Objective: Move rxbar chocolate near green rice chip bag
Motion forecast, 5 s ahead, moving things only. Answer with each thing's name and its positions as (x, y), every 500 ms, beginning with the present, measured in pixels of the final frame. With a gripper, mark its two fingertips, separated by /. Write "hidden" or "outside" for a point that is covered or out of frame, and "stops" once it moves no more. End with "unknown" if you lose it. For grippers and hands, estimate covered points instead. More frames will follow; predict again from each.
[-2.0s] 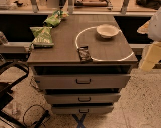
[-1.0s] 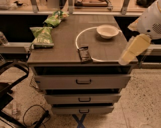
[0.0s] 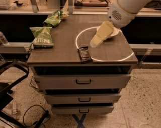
robot gripper with yellow fingers: (92, 46)/(114, 25) (90, 45)/(113, 27) (87, 46)/(114, 32) (83, 48)/(116, 39) (80, 49)/(115, 42) (78, 51)/(112, 46) (75, 52)/(108, 50) (72, 53)/(105, 51) (70, 56)/(103, 52) (70, 57)/(100, 53) (73, 56)/(95, 54)

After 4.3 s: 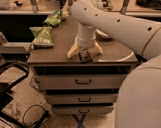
black chocolate rxbar: (85, 55) (84, 55) (84, 55) (83, 53) (83, 47) (82, 39) (80, 28) (78, 18) (77, 15) (73, 13) (70, 15)
robot gripper with yellow fingers: (69, 57)/(102, 53) (72, 57)/(97, 54) (75, 56)/(92, 54) (77, 53)/(88, 52) (77, 46)/(89, 44) (76, 38)/(88, 36) (74, 28)/(86, 26) (72, 17)/(84, 16) (71, 14)/(83, 14) (68, 11)/(79, 12) (65, 11)/(76, 14)

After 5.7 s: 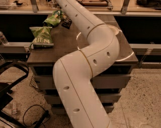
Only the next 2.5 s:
black chocolate rxbar: (68, 22) (68, 22) (67, 22) hidden hidden (74, 20)
robot gripper with yellow fingers: (64, 18)/(73, 21) (64, 19)/(73, 22) (64, 19)/(73, 23) (67, 18)/(75, 22) (66, 17)/(77, 23) (64, 17)/(80, 23)

